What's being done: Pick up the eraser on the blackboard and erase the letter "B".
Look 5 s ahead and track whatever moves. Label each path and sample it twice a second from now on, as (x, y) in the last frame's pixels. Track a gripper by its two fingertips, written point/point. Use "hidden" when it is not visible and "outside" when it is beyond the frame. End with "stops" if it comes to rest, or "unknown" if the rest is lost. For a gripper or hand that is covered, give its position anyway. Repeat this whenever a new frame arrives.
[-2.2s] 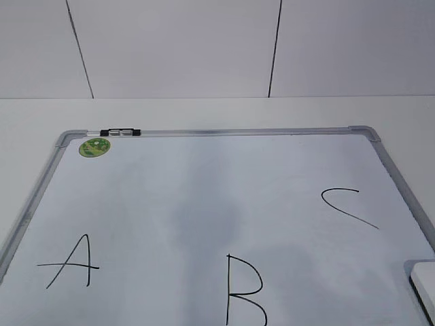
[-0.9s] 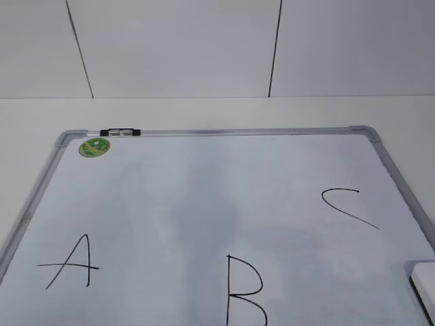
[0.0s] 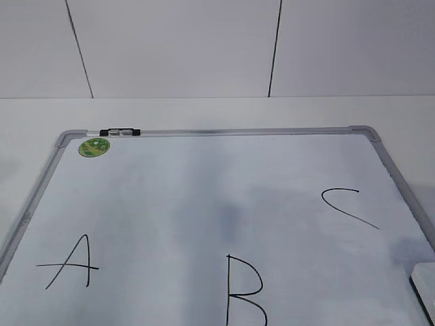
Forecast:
robot's left gripper: outside outside outside (19, 204)/(35, 204) (31, 212)/(47, 212) (39, 212)/(42, 212) stops

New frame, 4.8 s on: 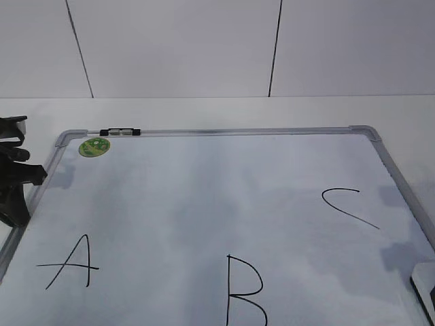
white whiteboard eraser: (434, 303) (434, 303) (434, 303) (434, 304) (434, 298) (419, 278) (346, 265) (274, 278) (252, 292) (244, 298) (236, 304)
robot's right gripper: outside (434, 322)/outside outside outside outside (428, 285)/outside (319, 277)/(358, 258) (242, 315)/(279, 289) (230, 311)/(266, 285) outside/(248, 306) outside/(249, 307)

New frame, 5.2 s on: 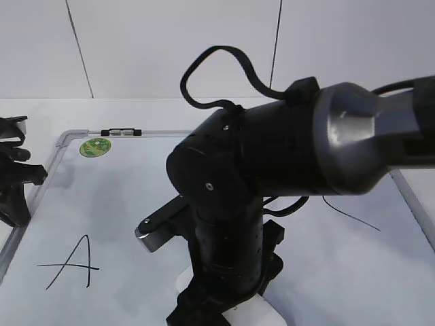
white whiteboard eraser: (232, 306) (242, 293) (262, 275) (269, 264) (265, 249) (251, 215) (234, 264) (231, 282) (232, 288) stops
robot's right gripper: outside/(252, 307) outside/(258, 303) (256, 289)/(289, 269) (255, 280)/(288, 259) (243, 267)/(274, 243) (236, 211)/(271, 190) (217, 289)/(250, 256) (214, 317)/(245, 283) stops

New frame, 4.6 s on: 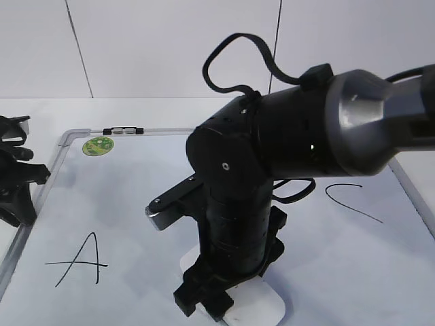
white whiteboard eraser: (232, 288) (232, 288) (206, 315) (194, 325) (209, 308) (244, 265) (276, 242) (304, 222) (232, 268) (220, 291) (222, 292)
robot's right gripper: (214, 317)/(245, 283) (212, 321)/(244, 287) outside outside outside/(225, 311) (232, 283)/(264, 259) (265, 250)/(297, 235) (285, 231)/(318, 215) (212, 290)/(245, 255) outside/(234, 292) outside/(238, 293)

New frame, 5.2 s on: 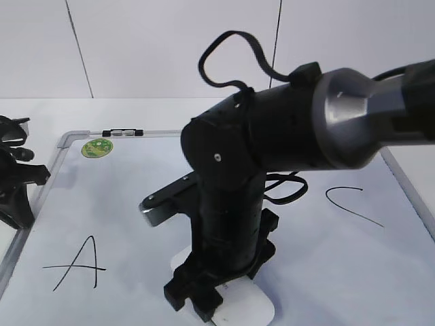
white whiteboard eraser: (223, 289) (264, 240) (285, 233) (314, 197) (370, 170) (393, 168) (410, 171) (406, 187) (401, 198) stops
robot's right gripper: (212, 322)/(243, 290) (251, 258)/(282, 242) (263, 245)/(294, 228) (292, 210)/(327, 192) (344, 180)/(384, 167) (405, 164)/outside (393, 180)/(428, 180) (390, 196)/(425, 195) (385, 209)/(418, 208) stops

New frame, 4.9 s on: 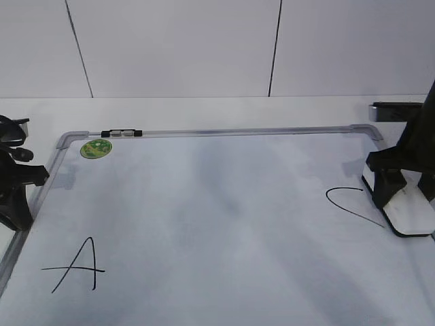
robot's left gripper: (42, 219)/(43, 219) (42, 219)/(43, 219) (42, 219)/(43, 219) (42, 219)/(43, 219) (41, 219)/(44, 219) (34, 218)/(46, 218) (21, 209)/(34, 209) outside/(12, 208) outside outside outside
robot's right gripper: (383, 207)/(417, 206) (381, 209)/(421, 209) (385, 212)/(426, 212) (394, 186)/outside (395, 157)/outside (394, 152)/outside (393, 144)/outside (421, 123)/outside outside outside outside

